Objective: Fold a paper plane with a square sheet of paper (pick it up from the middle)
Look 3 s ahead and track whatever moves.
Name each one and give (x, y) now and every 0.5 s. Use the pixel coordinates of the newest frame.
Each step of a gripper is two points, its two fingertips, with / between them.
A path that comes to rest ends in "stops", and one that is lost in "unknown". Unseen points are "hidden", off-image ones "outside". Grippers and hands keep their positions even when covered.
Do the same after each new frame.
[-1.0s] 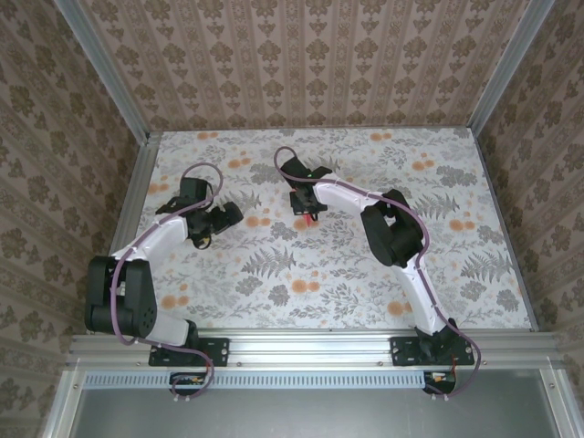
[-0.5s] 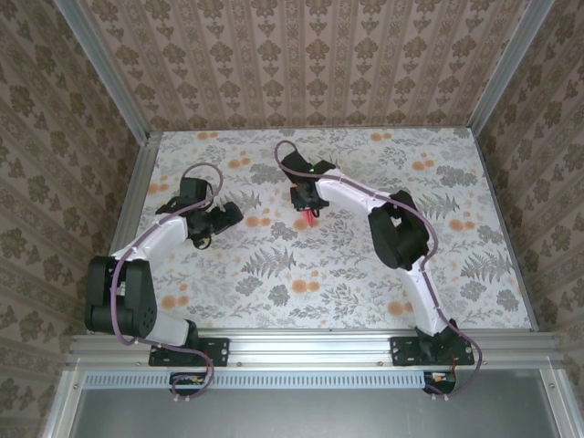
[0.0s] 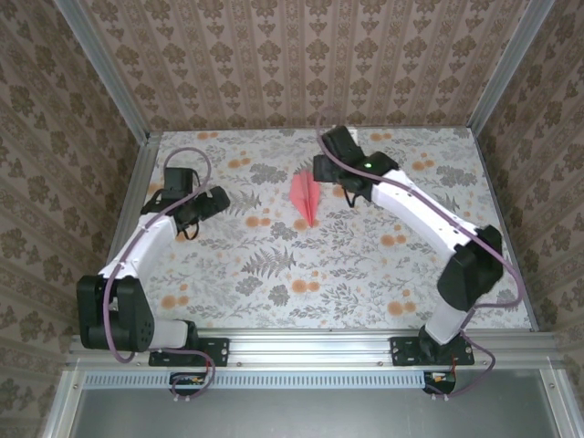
robot's left gripper: (193, 215)/(221, 201) (161, 218)/(192, 205) (160, 232)/(192, 223) (171, 212)/(202, 209) (179, 211)/(209, 211) stops
robot's right gripper: (323, 166)/(351, 166) (409, 189)/(443, 200) (410, 207)/(443, 215) (394, 202)/(426, 204) stops

